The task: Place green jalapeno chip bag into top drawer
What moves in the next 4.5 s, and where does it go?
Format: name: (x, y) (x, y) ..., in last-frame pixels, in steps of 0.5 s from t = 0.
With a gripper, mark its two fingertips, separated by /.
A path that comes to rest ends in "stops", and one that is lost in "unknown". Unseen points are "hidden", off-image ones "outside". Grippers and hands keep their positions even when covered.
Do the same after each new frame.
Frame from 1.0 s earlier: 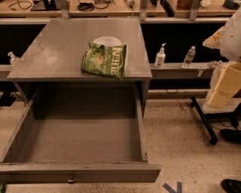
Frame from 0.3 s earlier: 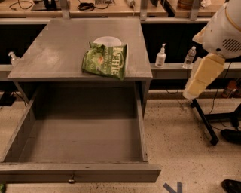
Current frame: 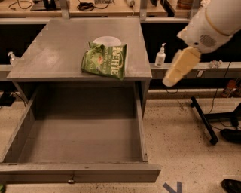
green jalapeno chip bag: (105, 61) (105, 61) (105, 61) (105, 61) (105, 61) (101, 62) (97, 64) (97, 70) (94, 85) (92, 102)
robot gripper: (166, 83)/(178, 35) (145, 79)/(159, 39) (130, 78)/(146, 43) (124, 76)/(138, 48) (117, 74)/(130, 54) (112, 67)/(120, 59) (112, 59)/(114, 57) (111, 59)/(112, 56) (105, 69)/(105, 64) (97, 87)/(97, 82)

